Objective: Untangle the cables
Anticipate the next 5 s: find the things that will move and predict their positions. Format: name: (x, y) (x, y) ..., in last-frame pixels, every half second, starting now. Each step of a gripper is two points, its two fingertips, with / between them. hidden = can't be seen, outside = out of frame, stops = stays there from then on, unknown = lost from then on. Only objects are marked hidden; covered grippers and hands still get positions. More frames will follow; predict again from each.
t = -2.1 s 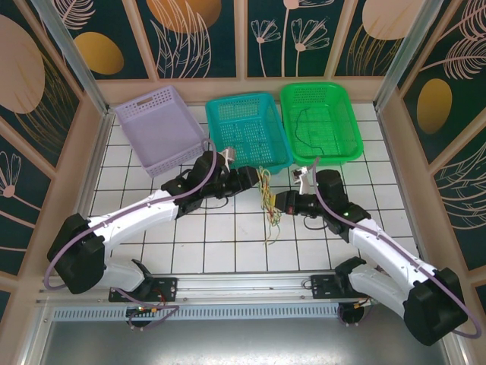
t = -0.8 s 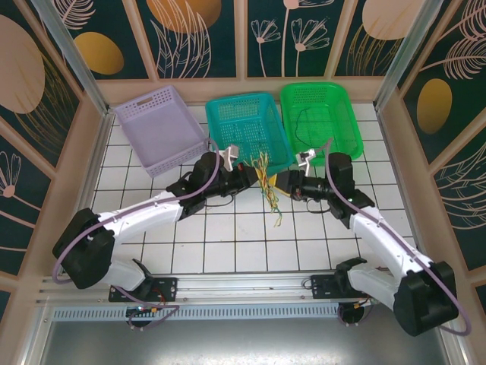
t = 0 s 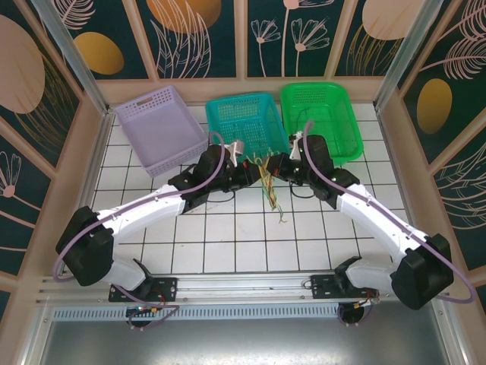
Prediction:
yellow-green cable: (264, 176) (243, 176) (229, 189) (217, 199) (210, 205) (208, 209) (208, 209) (209, 208) (219, 195) (230, 187) (232, 184)
yellow-green cable: (270, 185) (287, 186) (287, 194) (292, 195) (303, 199) (310, 207) stops
yellow-green cable: (267, 181) (264, 184) (263, 193) (265, 199) (275, 206) (280, 216) (281, 220) stops
yellow-green cable: (269, 182) (281, 182) (284, 188) (289, 190) (298, 195) (303, 204) stops
red cable: (270, 183) (282, 183) (286, 189) (291, 190) (301, 196) (308, 205) stops
robot's left gripper: (261, 172)/(261, 172) (235, 173)/(235, 173) (222, 182)/(222, 182) (214, 198)/(215, 194) (203, 204)/(209, 192) (202, 207)/(208, 204) (202, 204)/(210, 204) (206, 204)/(209, 204) (214, 197)/(214, 197) (230, 184)/(230, 184) (231, 184)/(231, 184)
robot's right gripper: (267, 164)/(267, 164) (299, 166)/(299, 166) (303, 175)/(303, 175) (308, 179)/(308, 179) (320, 181)/(320, 182) (327, 196)/(329, 202) (325, 182)/(332, 193) (317, 181)/(324, 191) (284, 179)/(293, 186) (229, 166)/(241, 169) (232, 169)/(232, 169)

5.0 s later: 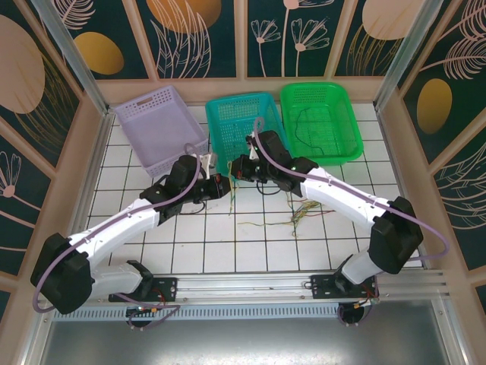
yellow-green cable: (232, 184) (234, 175) (240, 169) (246, 163) (251, 157) (247, 146) (244, 140) (242, 139) (240, 139) (247, 140) (265, 144)
robot's left gripper: (231, 184)/(231, 184) (217, 164)/(217, 164) (223, 156)/(223, 156) (219, 165)/(225, 155) (231, 168)/(235, 162) (241, 163)/(244, 156) (238, 154)/(240, 147) (238, 148)/(239, 141) (238, 146)/(238, 139) (234, 146)/(234, 146) (214, 173)/(214, 173)
robot's right gripper: (232, 169)/(232, 169) (277, 176)/(277, 176) (281, 181)/(281, 181) (288, 152)/(288, 152) (286, 137)/(286, 137) (278, 146)/(278, 146) (273, 148)/(273, 149) (270, 149)/(270, 150) (265, 155)/(265, 155) (268, 156)/(268, 156) (317, 131)/(316, 131)

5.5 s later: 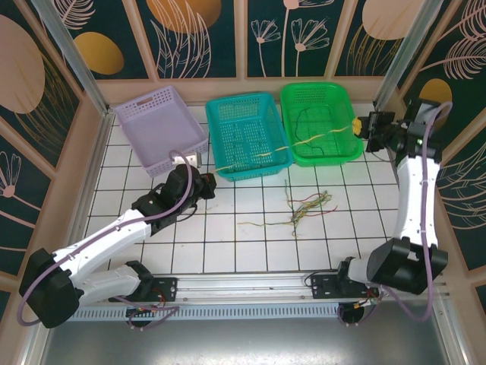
yellow-green cable: (283, 148) (281, 140) (280, 131) (278, 122) (237, 119) (193, 116) (155, 115) (158, 126) (162, 136) (160, 138) (156, 137)
robot's left gripper: (211, 177)/(211, 177) (202, 176)/(217, 176) (223, 129)/(241, 132) (257, 130)/(276, 141) (265, 133)/(265, 133) (202, 102)/(203, 102) (137, 71)/(138, 71) (157, 105)/(157, 105) (161, 121)/(162, 120) (144, 129)/(162, 124) (125, 102)/(145, 94)
robot's right gripper: (356, 123)/(356, 124) (346, 103)/(346, 103) (326, 83)/(326, 83) (294, 89)/(294, 90) (291, 95)/(291, 95) (298, 79)/(308, 94) (279, 106)/(288, 118) (278, 112)/(287, 124) (277, 117)/(286, 128) (277, 117)/(286, 129) (283, 116)/(292, 127)

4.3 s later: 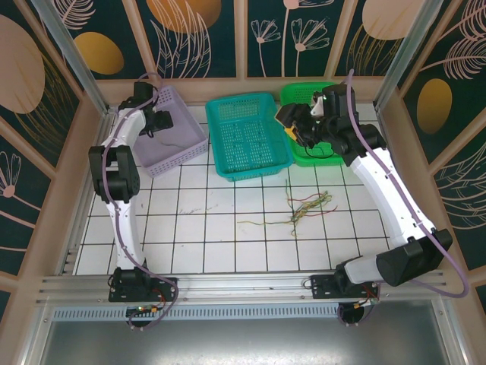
yellow-green cable: (162, 138) (157, 137) (154, 135) (155, 136) (158, 137) (158, 138) (154, 142) (151, 142) (149, 139) stops
robot's left gripper: (148, 130)/(166, 125) (133, 116)/(152, 110) (113, 90)/(126, 81) (131, 118)/(145, 110) (139, 121)/(146, 116) (145, 118)/(145, 118) (143, 118)/(143, 118) (142, 134)/(153, 129) (135, 123)/(151, 115) (209, 146)/(219, 142) (245, 200)/(253, 200)
robot's right gripper: (277, 117)/(286, 128) (279, 117)/(287, 128) (285, 129)/(294, 140) (289, 132)/(297, 143) (294, 136)/(302, 147) (294, 137)/(302, 148) (293, 138)/(300, 149) (296, 139)/(303, 150) (304, 144)/(311, 156) (318, 201)/(323, 214) (305, 205)/(310, 217)

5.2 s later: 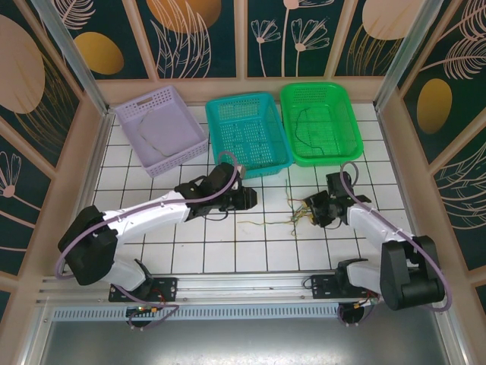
yellow-green cable: (309, 210) (308, 200) (307, 191) (307, 182) (306, 175) (306, 167) (321, 163) (337, 165) (344, 185) (348, 198) (347, 172)
yellow-green cable: (281, 220) (284, 215) (287, 211) (289, 205) (289, 196) (290, 188) (289, 181) (281, 185) (272, 195) (261, 201) (258, 215)
yellow-green cable: (301, 208) (301, 200) (301, 192) (300, 185) (299, 179) (298, 173) (305, 165) (309, 172) (299, 189) (283, 199) (285, 208)
red cable: (308, 208) (305, 201) (301, 194) (299, 188) (297, 182) (296, 176) (297, 177) (294, 190) (282, 196) (266, 191) (267, 195)
robot's left gripper: (247, 199)/(255, 198) (251, 194)/(260, 194) (273, 175)/(284, 175) (268, 183)/(278, 184) (262, 210)/(274, 216) (264, 200)/(275, 209) (259, 206)/(259, 206) (249, 209)/(249, 209) (242, 219)/(242, 219) (233, 219)/(233, 219) (232, 207)/(243, 220)
robot's right gripper: (305, 205)/(309, 215) (312, 196)/(312, 197) (307, 192)/(307, 192) (306, 183)/(306, 183) (305, 172)/(305, 172) (303, 176)/(303, 176) (326, 164)/(326, 164) (335, 166)/(335, 166) (354, 189)/(354, 189) (354, 196)/(354, 196) (348, 174)/(348, 175)

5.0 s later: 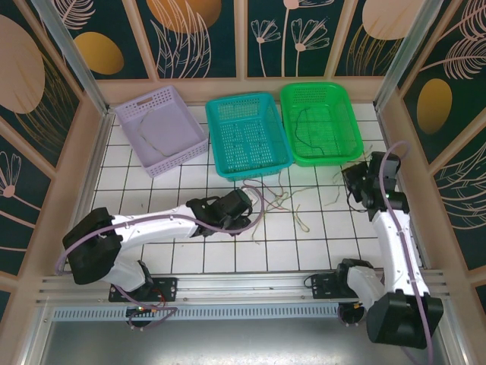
yellow-green cable: (347, 172) (306, 150) (280, 144) (270, 148) (267, 149) (265, 148) (268, 142) (275, 137) (269, 135) (258, 118) (263, 122)
robot's left gripper: (232, 207)/(244, 219) (237, 157)/(256, 162) (251, 138)/(262, 139) (250, 147)/(260, 147) (254, 150)/(261, 151) (262, 153)/(262, 153) (263, 146)/(263, 146) (266, 140)/(266, 140) (248, 138)/(248, 138) (253, 118)/(253, 118) (258, 121)/(258, 121)
robot's right gripper: (347, 174)/(347, 174) (306, 152)/(307, 152) (276, 156)/(276, 156) (273, 159)/(273, 159) (269, 160)/(269, 160) (268, 160)/(268, 160) (275, 145)/(275, 145) (288, 127)/(288, 127) (311, 113)/(312, 113) (294, 111)/(313, 110) (279, 96)/(291, 106)

